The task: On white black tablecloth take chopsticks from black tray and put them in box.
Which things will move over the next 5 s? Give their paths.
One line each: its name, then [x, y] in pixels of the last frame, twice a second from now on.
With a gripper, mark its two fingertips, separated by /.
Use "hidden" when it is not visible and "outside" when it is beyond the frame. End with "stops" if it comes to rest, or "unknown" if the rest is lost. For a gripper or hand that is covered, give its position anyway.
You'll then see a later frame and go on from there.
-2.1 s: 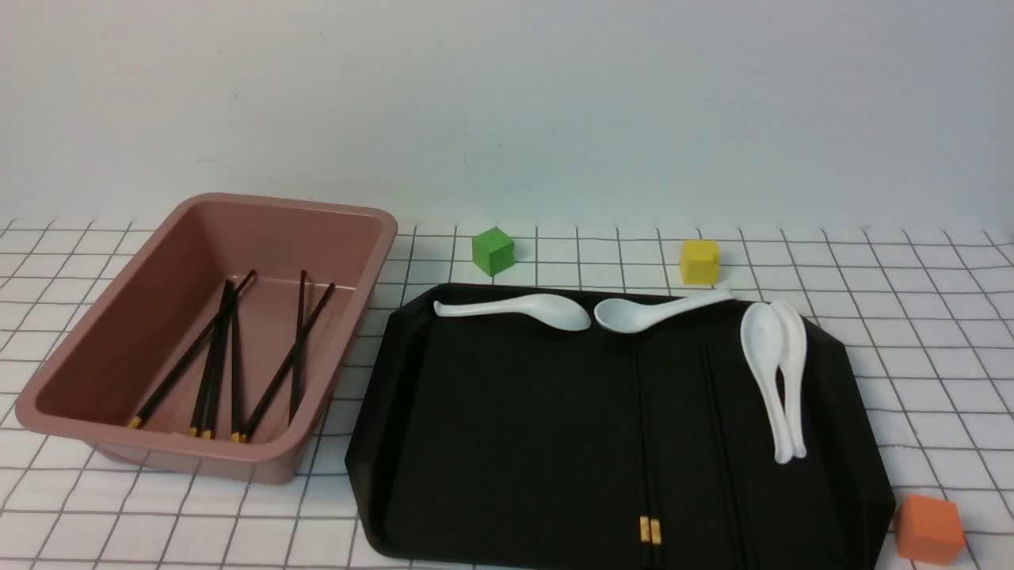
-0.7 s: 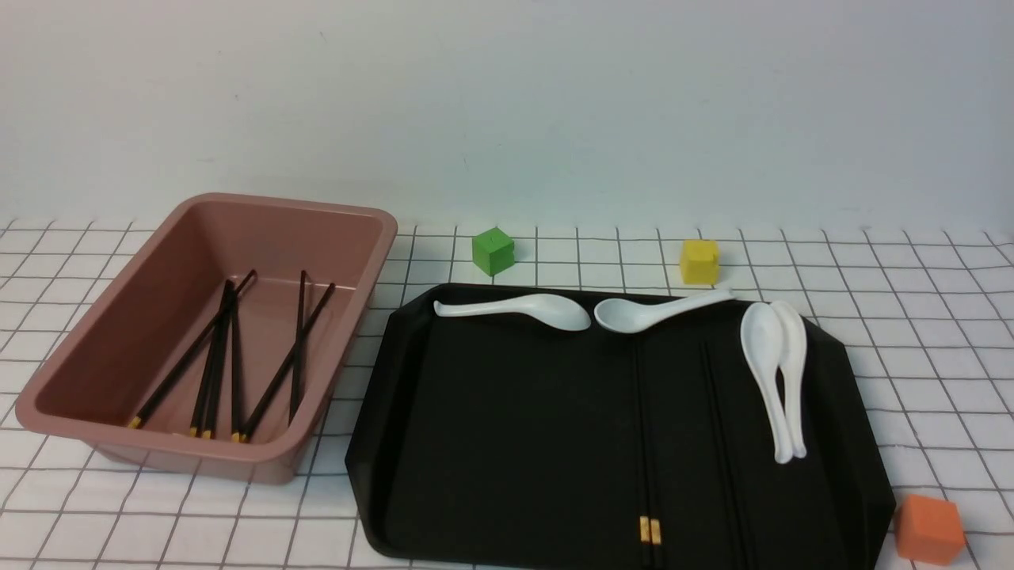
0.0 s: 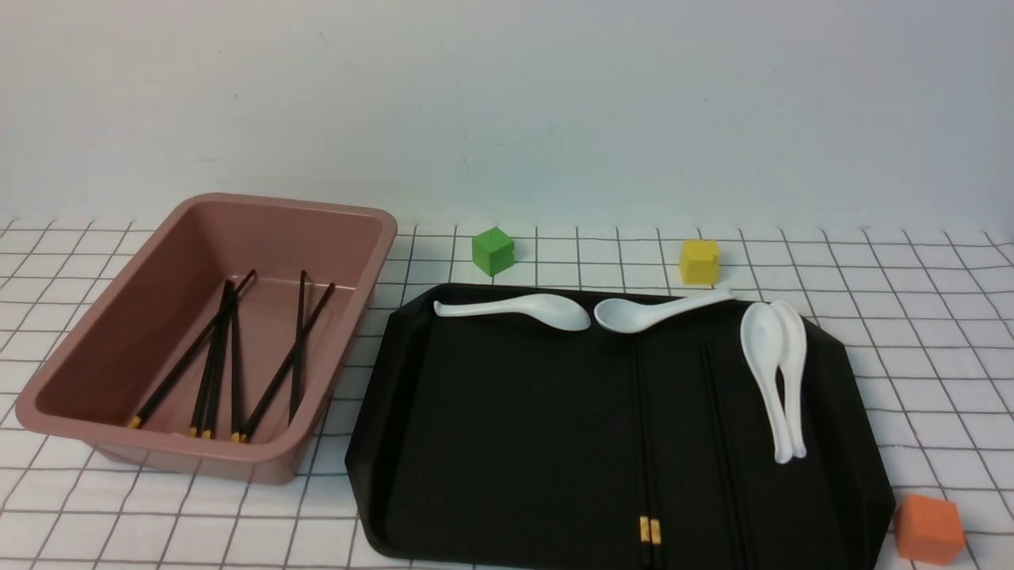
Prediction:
pair of black chopsticks with gold bands: [646, 453] [646, 453] [646, 453] [646, 453] [646, 453] [646, 453] [646, 453] [660, 457] [384, 278] [241, 261] [272, 319]
robot's right gripper: outside outside outside outside [1005, 495]/[1007, 495] [699, 530]/[724, 524] [632, 497]/[680, 494] [655, 518]/[673, 515] [415, 327]/[435, 325] [252, 343]/[293, 333] [623, 33]/[623, 33]

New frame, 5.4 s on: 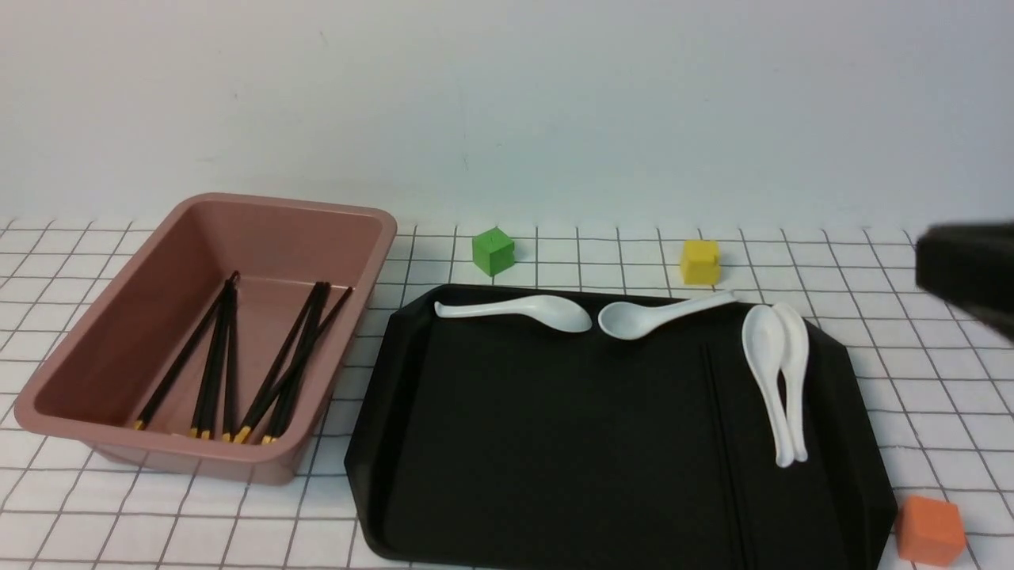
robot's right gripper: [901, 251]/[902, 250] [942, 389]/[944, 387] [941, 391]/[944, 388] [994, 442]/[998, 439] outside outside stops

